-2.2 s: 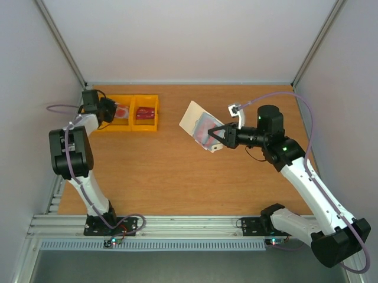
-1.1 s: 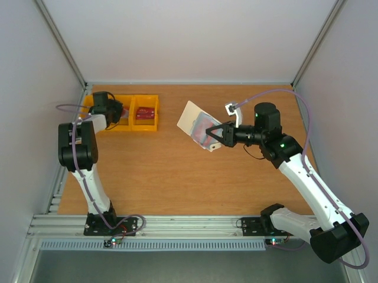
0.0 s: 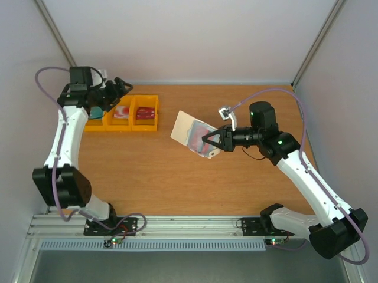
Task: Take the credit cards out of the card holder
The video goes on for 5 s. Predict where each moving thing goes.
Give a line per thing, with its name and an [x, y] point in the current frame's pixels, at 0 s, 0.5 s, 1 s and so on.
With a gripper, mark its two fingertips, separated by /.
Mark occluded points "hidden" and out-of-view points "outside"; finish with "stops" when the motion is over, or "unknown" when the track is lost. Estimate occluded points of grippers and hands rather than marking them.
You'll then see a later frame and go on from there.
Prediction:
beige card holder: [196, 134] [191, 146] [188, 152] [188, 149] [187, 144] [187, 142] [187, 143] [187, 143] [185, 141] [184, 140] [181, 142]
robot's left gripper: [120, 99]/[132, 87] [158, 127]/[164, 135] [176, 146]/[176, 154] [178, 147]/[178, 148] [178, 145]/[179, 145] [182, 147]/[182, 147] [176, 141]/[183, 151] [182, 143]/[189, 159] [184, 146]/[184, 146] [183, 145]/[183, 146] [182, 148]/[182, 149]
robot's right gripper: [203, 139]/[204, 137] [199, 152]/[199, 149] [196, 154]/[196, 152] [197, 159]/[198, 153] [198, 151]/[198, 149] [191, 149]/[192, 146] [193, 149]/[194, 147] [191, 149]/[192, 148] [193, 154]/[195, 149] [198, 151]/[200, 145] [202, 153]/[207, 142]

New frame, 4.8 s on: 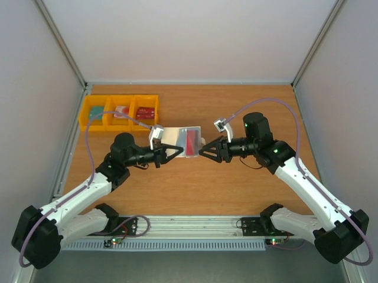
beige card holder: [181, 142] [182, 143] [186, 143] [191, 143] [197, 145] [201, 146] [200, 142] [195, 148] [192, 154] [190, 155] [187, 153]
robot's left gripper: [182, 149]/[182, 149] [182, 149]/[182, 150] [184, 149]/[184, 149] [176, 138]/[180, 143] [169, 143]/[177, 154] [181, 147]/[187, 156] [180, 145]/[186, 156] [184, 146]/[191, 152] [188, 162]/[188, 162] [186, 157]/[186, 158] [186, 157]/[186, 157]
robot's right gripper: [200, 153]/[203, 146] [201, 144]/[210, 129] [194, 150]/[194, 142] [197, 150]/[197, 147] [204, 150]/[205, 148] [207, 151]/[208, 149] [208, 146]/[209, 145] [204, 153]/[204, 151] [199, 164]/[201, 155] [200, 163]/[202, 154] [200, 160]/[201, 156]

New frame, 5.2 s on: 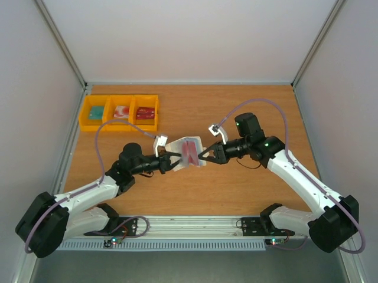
beige card holder: [186, 153] [189, 153] [190, 152] [189, 132] [189, 105] [182, 102] [180, 102] [180, 103] [181, 105] [189, 98] [204, 96]
white card with red circles: hidden [201, 157] [201, 157] [198, 140] [194, 118] [188, 115] [187, 115] [187, 117] [187, 123] [189, 132] [162, 122]
robot's left gripper: [185, 156]/[185, 156] [187, 158]/[187, 158] [186, 158]/[187, 158] [177, 153]/[182, 157] [182, 129]/[185, 135] [184, 125]/[187, 129] [184, 124]/[185, 125] [185, 126]/[185, 126] [185, 132]/[185, 132] [185, 142]/[185, 142] [167, 135]/[167, 135]
robot's right gripper: [199, 157]/[200, 155] [197, 156]/[200, 150] [195, 152]/[196, 150] [203, 135]/[204, 134] [197, 108]/[199, 106] [189, 105]/[190, 103] [187, 105]/[188, 104] [187, 106]/[188, 104] [188, 106]/[190, 103] [195, 99]/[197, 97] [215, 92]/[217, 91]

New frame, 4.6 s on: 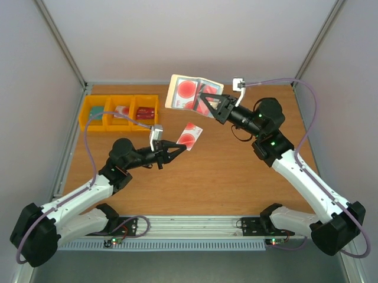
beige card holder: [193, 95] [209, 96] [207, 102] [204, 107] [202, 113] [201, 113] [201, 113] [200, 115] [202, 120] [203, 126] [199, 139]
white card with red circles: [190, 136] [151, 117] [140, 116] [129, 115] [120, 114] stops
robot's left gripper: [185, 146]/[185, 146] [150, 125]/[151, 125] [125, 98]/[125, 98] [115, 115]/[115, 115] [113, 117]/[113, 117] [120, 113]/[120, 113] [119, 111]/[120, 111] [108, 94]/[119, 98] [117, 81]/[128, 86] [162, 136]/[168, 155] [189, 136]/[192, 149]
robot's right gripper: [203, 94]/[204, 92] [218, 95]/[220, 94] [218, 108]/[220, 106] [213, 111]/[215, 109] [210, 111]/[212, 110] [209, 112]/[211, 110] [209, 112]/[211, 110] [208, 113]/[210, 111] [209, 116]/[210, 114] [211, 125]/[212, 123] [206, 136]/[207, 134]

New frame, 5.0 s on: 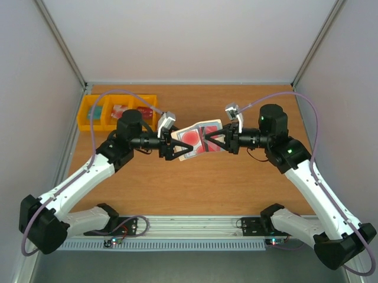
beige card holder: [199, 140] [191, 138] [184, 139] [186, 143] [190, 147] [192, 162] [194, 172] [199, 171] [201, 171] [202, 174] [202, 177]
robot's left gripper: [189, 136]/[192, 148] [184, 146]/[184, 147] [178, 148]/[179, 149] [182, 152]/[182, 153] [186, 156]/[186, 157] [189, 161]/[190, 163] [190, 168]/[191, 169] [186, 166]/[187, 166] [189, 165]/[189, 165] [191, 165]/[191, 165] [190, 170]/[190, 170]
robot's right gripper: [206, 136]/[207, 134] [203, 135]/[207, 125] [194, 140]/[195, 132] [188, 147]/[189, 143] [190, 149]/[191, 147] [194, 161]/[194, 160] [198, 170]/[198, 170] [201, 167]/[201, 167] [203, 167]/[203, 166] [206, 168]/[206, 168] [205, 173]/[205, 173]

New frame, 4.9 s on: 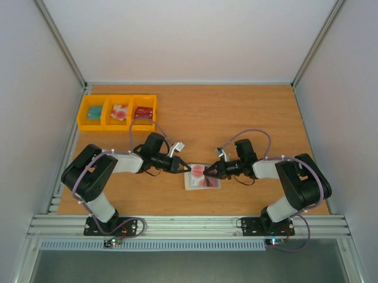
beige card holder: [203, 177] [200, 178] [199, 180] [199, 181] [198, 182] [197, 183] [195, 174] [195, 161] [196, 155] [196, 150] [197, 150]
robot's left gripper: [190, 169]/[190, 169] [187, 171]/[187, 171] [188, 173]/[188, 173] [188, 174]/[188, 174] [187, 175]/[187, 175] [188, 174]/[188, 174] [187, 173]/[186, 176] [187, 165]/[187, 166] [186, 154]/[186, 154] [190, 155]/[190, 155] [191, 154]/[191, 154]
robot's right gripper: [205, 173]/[205, 173] [209, 176]/[209, 176] [207, 175]/[210, 175] [211, 164]/[222, 161] [206, 177]/[215, 175] [204, 179]/[205, 178] [202, 170]/[203, 169] [209, 156]/[213, 152] [202, 156]/[205, 150] [198, 159]/[200, 154] [199, 154]/[199, 154]

